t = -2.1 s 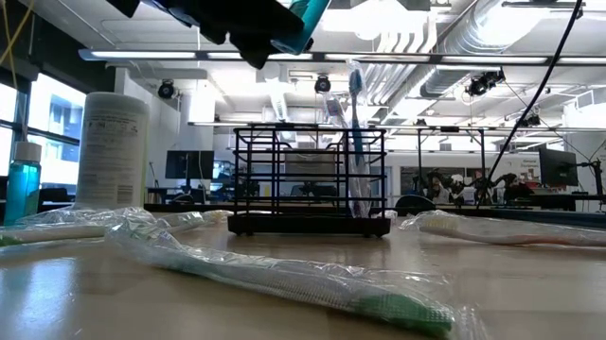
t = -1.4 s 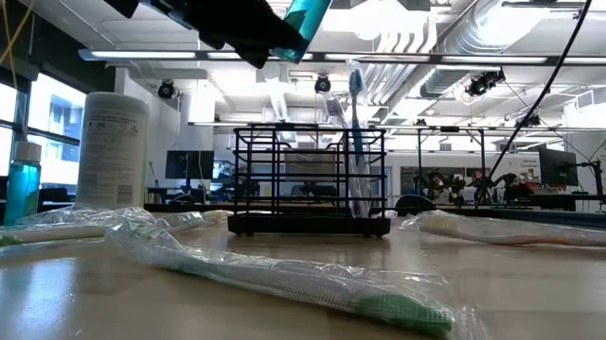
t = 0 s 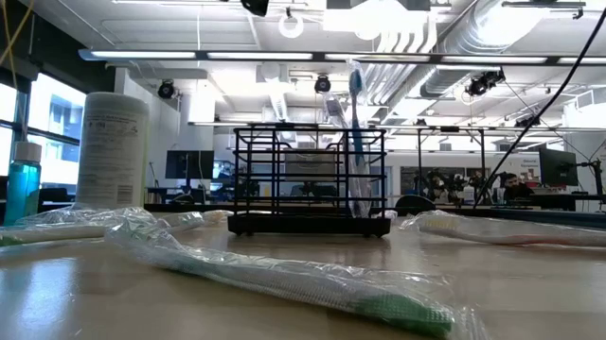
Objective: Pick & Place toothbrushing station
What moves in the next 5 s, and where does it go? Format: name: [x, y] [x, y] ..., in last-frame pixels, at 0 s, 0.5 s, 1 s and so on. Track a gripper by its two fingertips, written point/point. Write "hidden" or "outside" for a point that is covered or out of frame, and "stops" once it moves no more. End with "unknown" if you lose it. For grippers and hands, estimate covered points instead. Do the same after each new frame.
small blue mouthwash bottle: hidden hidden hidden hidden hidden [325, 3] [320, 12] [321, 16] [322, 20] stops
robot's right gripper: outside outside outside outside outside outside [317, 6]/[317, 12] [317, 6]/[318, 12] [320, 14]/[321, 19] [320, 15]/[321, 20] [320, 14]/[322, 27]

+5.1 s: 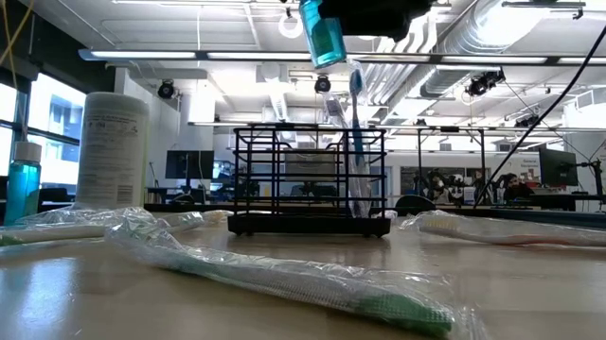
small blue mouthwash bottle: [321, 24] [300, 36] [302, 88] [303, 110] [299, 135] [294, 140] [293, 154] [296, 155] [312, 135] [306, 157] [318, 160]
robot's left gripper: outside [308, 24]/[306, 14] [312, 72]/[311, 66] [310, 96]/[310, 91] [305, 120]/[305, 116] [301, 122]/[299, 118] [303, 129]/[297, 127] [307, 132]/[303, 130] [319, 117]/[315, 113] [315, 139]/[311, 136] [325, 139]/[319, 136]
robot's right gripper: [320, 13]/[325, 30] [361, 30]/[366, 43] [384, 60]/[387, 69] [389, 69]/[393, 77] stops

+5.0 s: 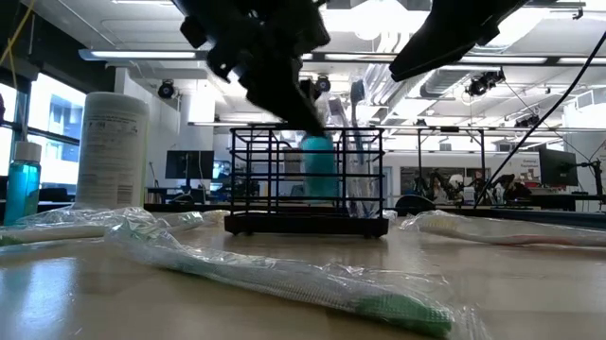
small blue mouthwash bottle: [318, 160] [315, 174] stops
robot's left gripper: [325, 139]/[319, 136] [323, 151]/[317, 149] [324, 153]/[316, 150] [323, 153]/[315, 150] [324, 153]/[315, 150] [331, 143]/[323, 139] [324, 135]/[316, 132] [305, 82]/[297, 76] [223, 71]/[214, 66] [209, 121]/[207, 118] [224, 176]/[229, 173]

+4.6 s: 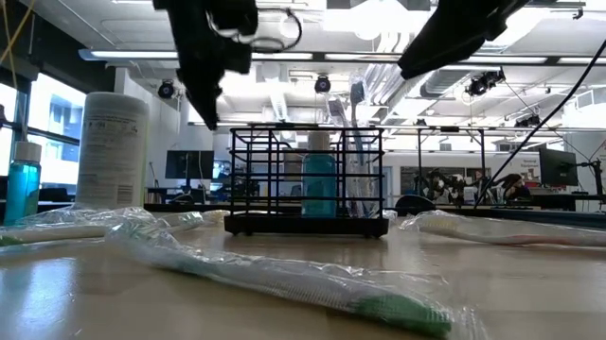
wrapped pink toothbrush: [222, 217] [222, 217] [222, 217] [222, 217] [219, 217] [216, 170] [213, 58] hidden hidden hidden hidden
robot's left gripper: [214, 130]/[214, 125] [223, 190]/[228, 188] [228, 210]/[234, 208] [220, 227]/[227, 227] [213, 230]/[213, 230] [217, 173]/[217, 173] [225, 45]/[225, 45] outside outside outside outside
robot's right gripper: [399, 68]/[403, 77] [400, 69]/[404, 78] [402, 72]/[406, 81] [406, 77]/[410, 86] [408, 78]/[412, 88] [409, 79]/[412, 89] [387, 37]/[393, 64] outside outside outside outside/[298, 5]

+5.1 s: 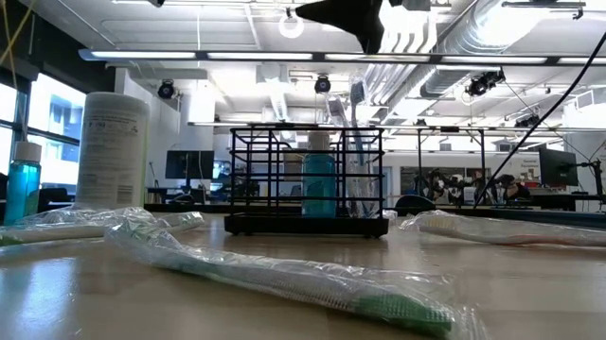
wrapped pink toothbrush: hidden hidden hidden [304, 13] [301, 39] [313, 50] [350, 34] [366, 55] [363, 102] [355, 130] [361, 140]
robot's left gripper: outside outside outside outside outside outside outside [226, 27]/[207, 16] [238, 86]/[225, 78] [245, 117]/[236, 110] [256, 102]/[251, 90]
robot's right gripper: outside/[298, 8] outside/[296, 10] outside outside outside outside outside outside [353, 21]/[354, 26] [335, 56]/[337, 60] [340, 77]/[343, 80]

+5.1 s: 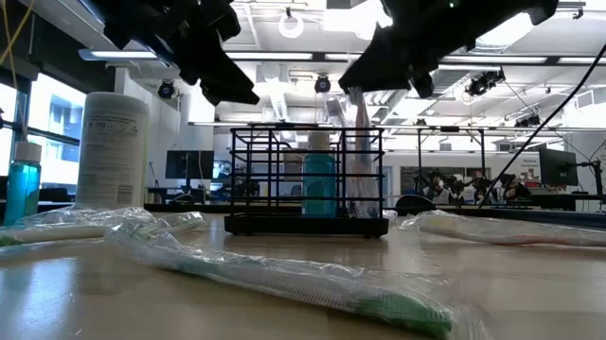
wrapped orange toothbrush: [516, 233] [516, 233] [516, 233] [516, 233] [516, 233] [516, 233] [516, 233] [516, 233] [521, 232] [534, 228] [546, 224]
robot's left gripper: [258, 100]/[252, 87] [257, 93]/[249, 77] [258, 96]/[249, 76] [255, 102]/[244, 79] [253, 104]/[242, 81] [253, 104]/[242, 81] [255, 101]/[244, 79] [254, 102]/[243, 80] [251, 106]/[239, 86] stops
robot's right gripper: [342, 84]/[344, 87] [338, 95]/[341, 98] [340, 94]/[345, 99] [354, 47]/[361, 58] [478, 64]/[459, 93] [508, 177]/[477, 182] [499, 194]/[474, 199] [512, 233]/[486, 231] [504, 249]/[480, 245] [495, 260]/[494, 260] [528, 230]/[528, 230]

